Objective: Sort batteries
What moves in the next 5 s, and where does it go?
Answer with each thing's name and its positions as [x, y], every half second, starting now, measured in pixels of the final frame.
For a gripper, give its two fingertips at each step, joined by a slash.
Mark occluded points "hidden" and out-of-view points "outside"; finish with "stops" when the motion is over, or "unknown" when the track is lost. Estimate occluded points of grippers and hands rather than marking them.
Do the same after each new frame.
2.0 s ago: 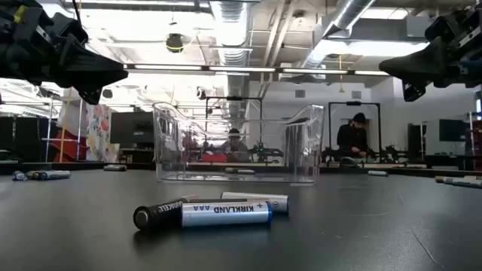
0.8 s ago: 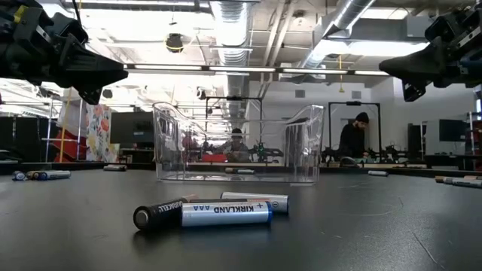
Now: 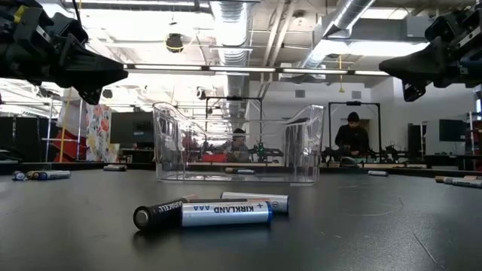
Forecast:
robot's left gripper: [124, 82]/[120, 77] [124, 82]/[120, 77] [124, 82]/[120, 76] [128, 83]/[124, 79] [154, 76]/[154, 71] [194, 45]/[195, 40] [203, 62]/[205, 57] [199, 69]/[204, 61] [194, 78]/[200, 73] [222, 101]/[223, 99] [226, 136]/[223, 135]

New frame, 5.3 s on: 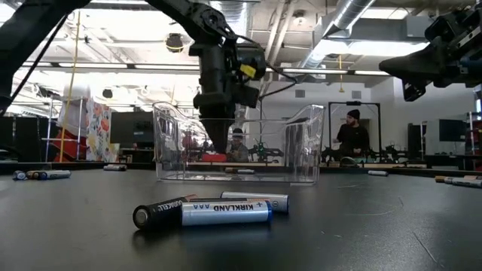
clear plastic bin: [238, 145] [235, 145] [229, 139] [227, 133] [212, 128] [186, 129] [180, 133] [177, 134] stops
robot's left gripper: [221, 153]/[218, 152] [216, 156]/[215, 156] [204, 142]/[204, 142] [190, 137]/[190, 137] [172, 128]/[172, 128] [131, 134]/[131, 134] [130, 145]/[130, 145] [127, 145]/[130, 145] [127, 145]/[130, 145] [123, 146]/[137, 144] [129, 124]/[144, 120]

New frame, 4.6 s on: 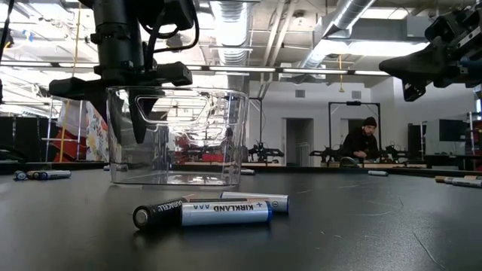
robot's left gripper: [123, 144]/[138, 143] [132, 116]/[146, 111] [145, 73]/[156, 65] [143, 67]/[151, 59] [143, 67]/[151, 59] [143, 67]/[151, 59] [147, 65]/[151, 59] [137, 52]/[137, 47] [133, 41]/[132, 36] stops
robot's right gripper: [385, 68]/[384, 69] [384, 68]/[384, 69] [385, 68]/[384, 69] [384, 68]/[384, 69] [384, 68]/[384, 69] [385, 68]/[384, 69] [382, 31]/[382, 32] [351, 34]/[351, 35] [416, 69]/[415, 71] outside/[479, 61] outside

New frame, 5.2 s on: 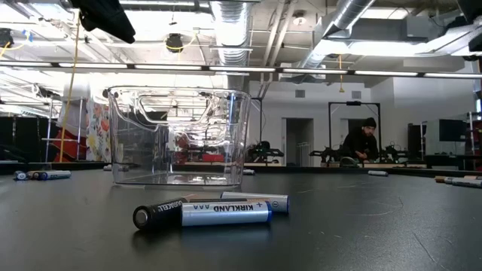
clear plastic bin: hidden hidden hidden hidden hidden [438, 56] [384, 69] [342, 100] [336, 112] [330, 125] [333, 131]
robot's right gripper: outside outside outside outside outside [448, 82]/[448, 82] [346, 104]/[346, 104] [315, 137]/[315, 137] [300, 142]/[300, 143] [303, 150]/[303, 150] [304, 157]/[304, 157]

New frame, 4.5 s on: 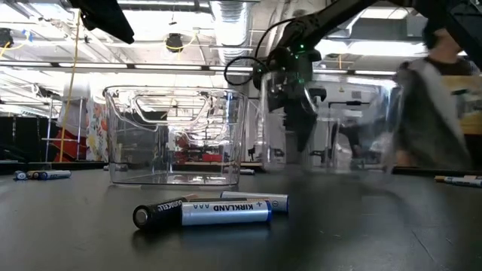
clear plastic bin: [330, 125] [333, 131] [335, 138] stops
robot's right gripper: [303, 150]/[303, 150] [304, 157]/[304, 157] [307, 157]/[307, 157] [307, 157]/[306, 157] [310, 156]/[309, 157] [310, 156]/[309, 157] [304, 146]/[304, 147] [306, 143]/[305, 145] [301, 133]/[301, 134] [315, 107]/[315, 109] [334, 50]/[335, 52]

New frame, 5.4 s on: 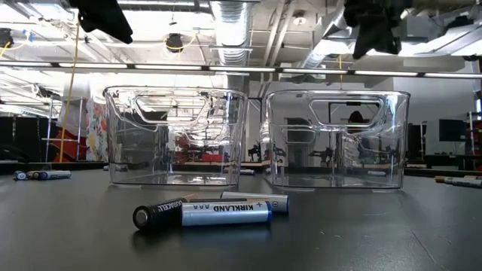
robot's left gripper: [131, 42]/[131, 35] [134, 41]/[136, 35] [138, 42]/[145, 34] [130, 64]/[138, 61] [157, 80]/[162, 77] [168, 108]/[173, 104] [180, 100]/[185, 95] stops
robot's right gripper: [353, 55]/[354, 57] [351, 95]/[352, 97] [343, 95]/[350, 103] [339, 108]/[350, 113] [331, 121]/[342, 124] [367, 138]/[379, 139] [369, 165]/[380, 165] [374, 168]/[384, 167] [378, 168]/[388, 167] [373, 168]/[383, 167] [375, 170]/[384, 168]

